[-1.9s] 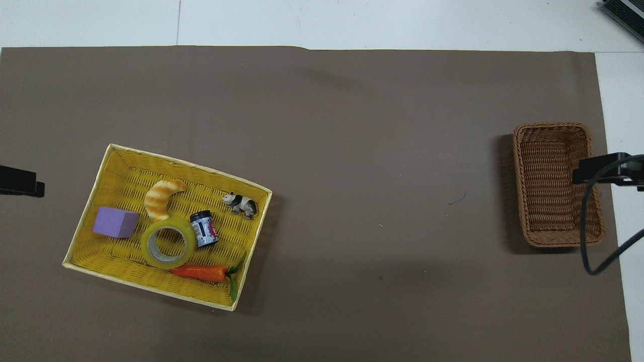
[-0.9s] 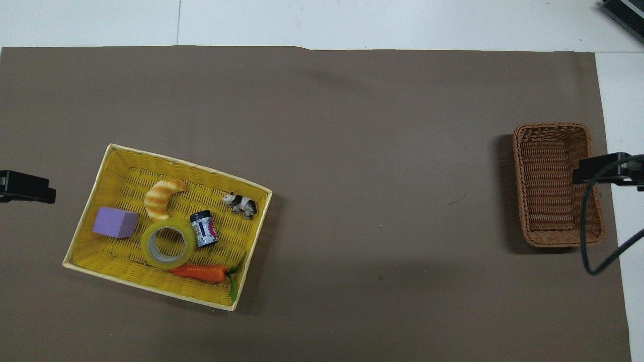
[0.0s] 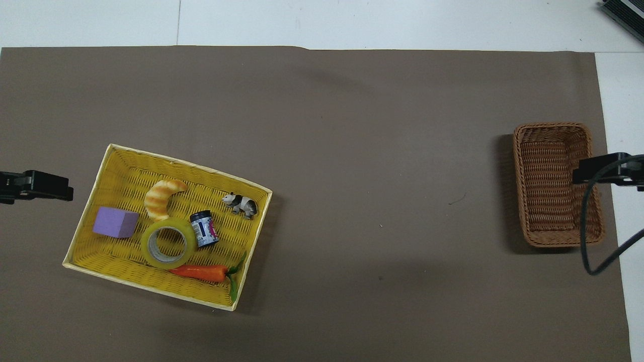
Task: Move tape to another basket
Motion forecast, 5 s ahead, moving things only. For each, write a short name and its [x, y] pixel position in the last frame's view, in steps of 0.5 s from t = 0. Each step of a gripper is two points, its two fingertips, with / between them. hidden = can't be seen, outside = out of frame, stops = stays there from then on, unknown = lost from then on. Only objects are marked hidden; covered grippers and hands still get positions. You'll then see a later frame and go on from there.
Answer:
yellow tape roll: [168, 242] [168, 242] [168, 242] [168, 242] [168, 242] [164, 235] [142, 217] [114, 219] [152, 234] [286, 229] [354, 221]
robot's left gripper: [82, 194]/[30, 197] [117, 211]/[70, 212] [139, 229]/[97, 229] [151, 242]/[112, 244] [155, 239]/[136, 240] [148, 233]/[139, 233] [116, 215]/[105, 215] [99, 223]/[87, 223] [163, 236]/[151, 235] [269, 226]/[258, 227] [337, 221]/[325, 223]
robot's right gripper: [636, 182]/[576, 176] [636, 182]/[576, 176] [636, 182]/[576, 176] [636, 182]/[576, 176] [636, 182]/[576, 176] [636, 182]/[576, 176] [636, 182]/[576, 176] [636, 183]/[576, 176] [595, 185]/[539, 192] [513, 197]/[468, 211] [459, 206]/[422, 217]

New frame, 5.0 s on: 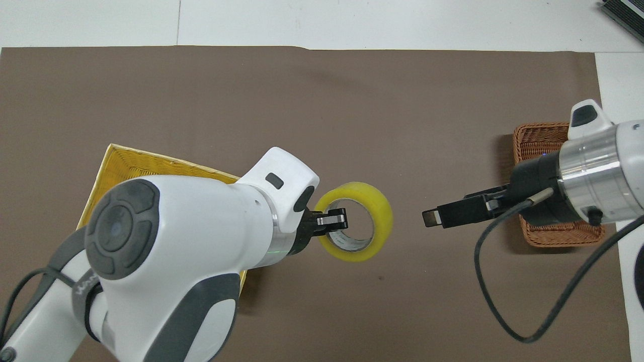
yellow tape roll: [353, 221] [381, 219] [407, 215] [428, 217] [434, 219] [531, 212] [554, 191] [557, 179] [557, 173] [552, 177] [552, 176]
robot's left gripper: [334, 221]/[322, 223] [382, 222]/[370, 228] [394, 221]/[382, 227] [406, 223]/[368, 240] [400, 213]/[355, 245] [349, 209]/[306, 244] [260, 172]/[221, 207] [165, 153]/[120, 168] [83, 152]/[32, 155] [56, 166]/outside [56, 184]/outside
robot's right gripper: [462, 206]/[424, 217] [438, 213]/[406, 226] [432, 216]/[417, 223] [435, 218]/[434, 218] [465, 216]/[465, 216] [534, 217]/[534, 217] [557, 190]/[557, 190] [561, 176]/[561, 176] [555, 177]/[555, 177] [555, 179]/[554, 179] [568, 172]/[553, 174]

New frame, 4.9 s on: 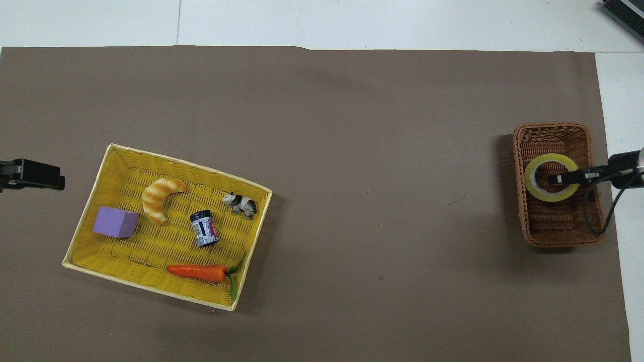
robot's left gripper: [57, 182]/outside [49, 193]/outside [52, 194]/outside [47, 194]/outside stops
robot's right gripper: [564, 176]/[551, 178] [594, 146]/[565, 148] [593, 136]/[550, 135] [578, 158]/[529, 151] outside/[585, 182] outside/[595, 179] outside/[590, 176] outside/[589, 182] stops

